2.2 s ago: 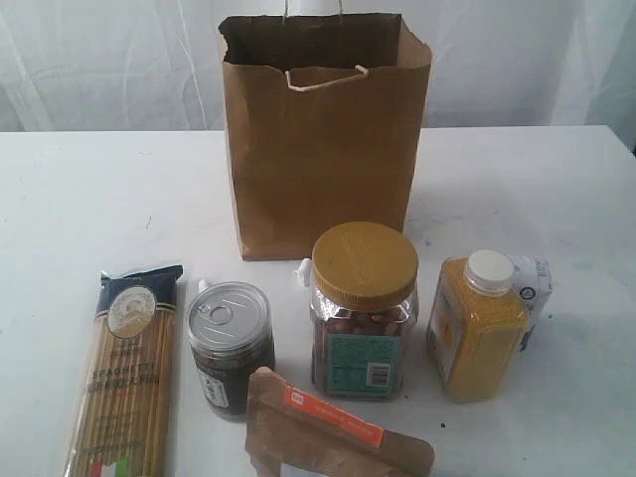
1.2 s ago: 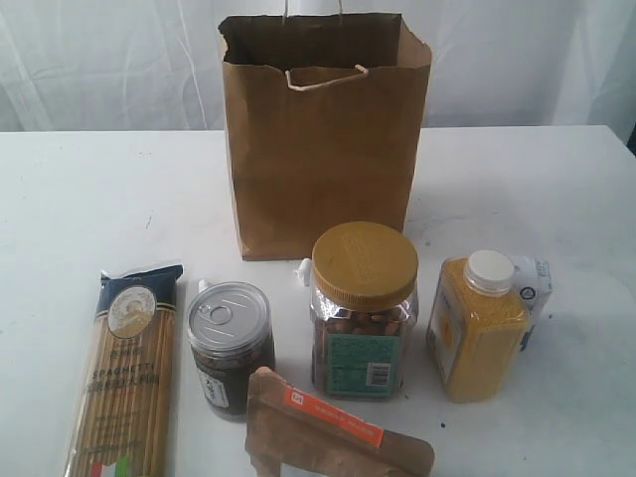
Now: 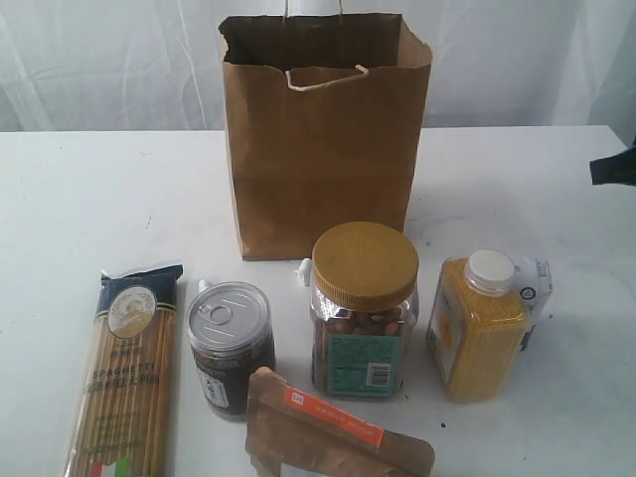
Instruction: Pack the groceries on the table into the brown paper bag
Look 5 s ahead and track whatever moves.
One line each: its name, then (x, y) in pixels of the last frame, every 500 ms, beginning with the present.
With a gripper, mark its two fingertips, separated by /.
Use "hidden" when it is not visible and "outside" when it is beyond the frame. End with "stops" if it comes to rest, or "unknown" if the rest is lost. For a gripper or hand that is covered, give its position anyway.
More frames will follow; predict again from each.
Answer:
yellow grain bottle with white cap: (477, 328) (477, 328) (477, 328) (477, 328) (477, 327) (477, 326) (478, 324) (473, 315) (470, 314) (467, 317) (474, 299)
robot's right gripper: (629, 178)/(629, 178) outside (527, 306)/(527, 306) (485, 310)/(552, 284) (478, 286)/(553, 272) (452, 332)/(525, 310) (454, 344)/(528, 328) (448, 345)/(499, 333) (445, 347)/(497, 334) (444, 324)/(497, 312) (448, 305)/(501, 293)

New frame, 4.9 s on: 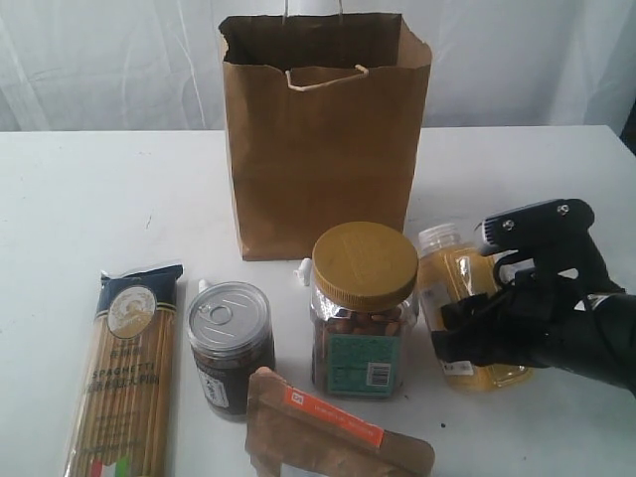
yellow grain bottle with white cap: (469, 311) (496, 250) (524, 229) hidden hidden hidden (372, 8) (383, 16) (393, 20) hidden hidden
brown paper bag: (324, 137) (324, 137) (324, 137) (324, 137) (324, 137) (324, 137) (324, 137) (325, 137) (329, 133) (337, 123) (340, 120)
robot's right gripper: (446, 317)/(499, 305) (470, 237)/(528, 232) (507, 197)/(562, 215) (561, 28)/(605, 72) outside outside outside outside outside outside outside

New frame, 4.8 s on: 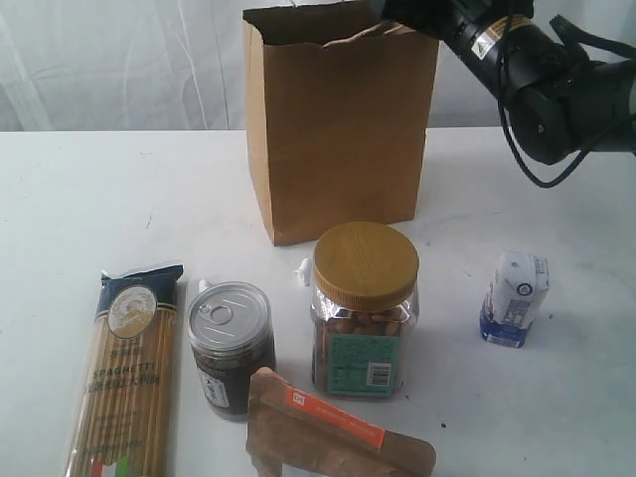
robot's left gripper: outside outside outside outside outside outside outside outside outside outside (104, 187)/(106, 189)
robot's right gripper: outside outside outside (516, 307)/(516, 307) (450, 293)/(450, 292) (454, 306)/(454, 306) (575, 35)/(576, 35) (604, 35)/(604, 35) outside outside (626, 242)/(626, 242)

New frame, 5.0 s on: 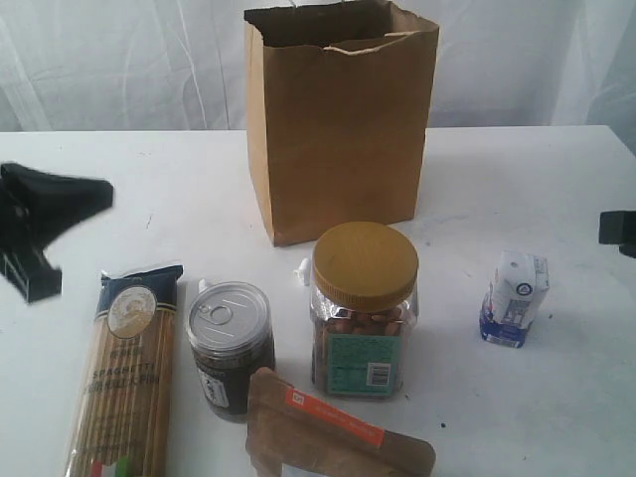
dark can with silver pull-tab lid: (232, 350) (232, 350) (232, 350) (234, 348) (247, 337) (258, 322) (216, 212) hidden hidden hidden (250, 8)
robot's left gripper: (104, 187)/(106, 189) (135, 315)/(162, 381) (180, 295)/(207, 388) (204, 304)/(236, 389) (256, 295)/(283, 378) (270, 297)/(295, 362) (223, 195)/(272, 237) outside outside outside outside
robot's right gripper: (626, 242)/(626, 242) (614, 300)/(615, 300) (615, 301)/(615, 301) (615, 299)/(615, 299) (615, 299)/(615, 299) (615, 299)/(615, 299) (614, 300)/(614, 300) (614, 301)/(614, 301) (612, 309)/(612, 309) stops

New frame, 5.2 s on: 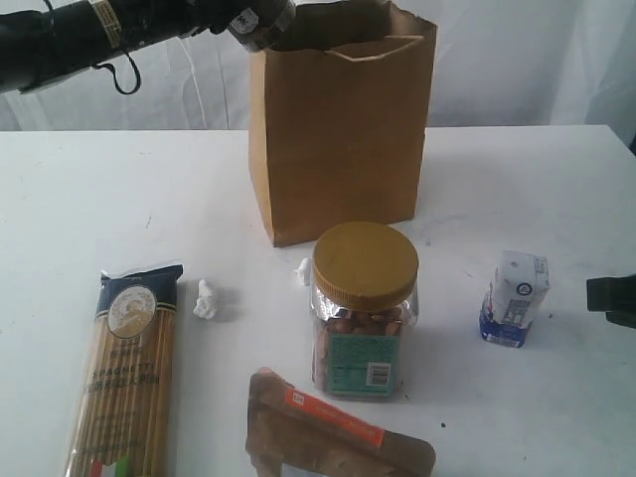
dark can with silver pull-tab lid: (250, 8) (247, 4) (243, 0) (225, 0) hidden hidden (251, 0) (255, 2) hidden hidden hidden
robot's left gripper: outside outside outside outside outside outside outside outside outside/(288, 1) outside outside
robot's right gripper: (611, 311)/(611, 311) (610, 314)/(610, 314) (608, 321)/(608, 321) (607, 323)/(607, 323) (607, 324)/(607, 324) (603, 367)/(603, 367) (602, 396)/(602, 396) (600, 394)/(600, 394) (599, 393)/(599, 393) (602, 384)/(602, 384) (608, 365)/(608, 365)

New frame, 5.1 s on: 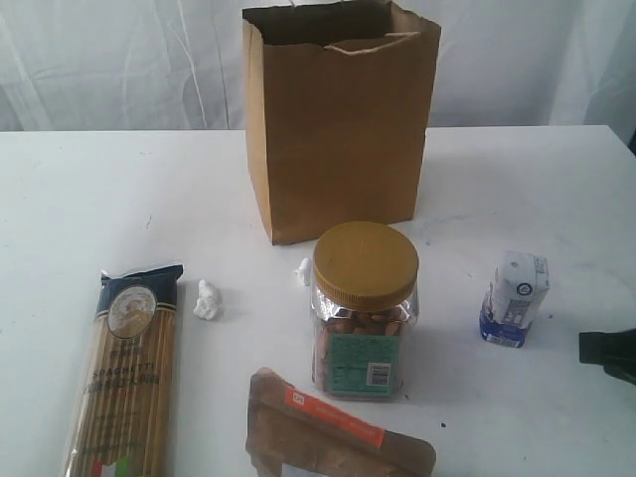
nut jar with gold lid: (364, 311) (364, 311) (364, 311) (364, 311) (364, 311) (364, 311) (364, 311) (369, 298) (373, 289) (366, 289) (360, 289)
brown pouch with orange label: (336, 442) (336, 442) (336, 442) (336, 442) (336, 442) (336, 442) (336, 442) (342, 435) stops
robot's right gripper: (608, 364)/(608, 364) (588, 390)/(588, 390) (536, 347)/(536, 347) (538, 336)/(538, 336) (522, 323)/(522, 323) (415, 312)/(453, 291) (322, 391)/(350, 370) (367, 362)/(395, 347) (406, 312)/(437, 298) (348, 347)/(424, 307) (342, 364)/(415, 324)

